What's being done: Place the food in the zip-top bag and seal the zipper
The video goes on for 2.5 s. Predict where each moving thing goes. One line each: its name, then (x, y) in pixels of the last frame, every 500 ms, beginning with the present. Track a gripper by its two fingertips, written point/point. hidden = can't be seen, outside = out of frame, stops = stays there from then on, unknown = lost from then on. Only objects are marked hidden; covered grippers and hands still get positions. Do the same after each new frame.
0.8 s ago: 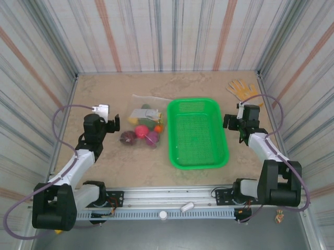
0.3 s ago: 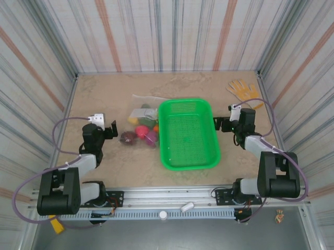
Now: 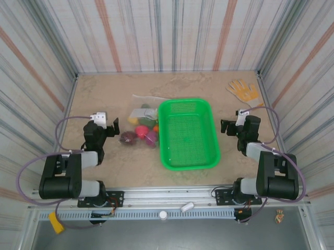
robot's right gripper: (221, 120)/(238, 121) (219, 116)/(236, 116) (222, 113)/(239, 115) stops

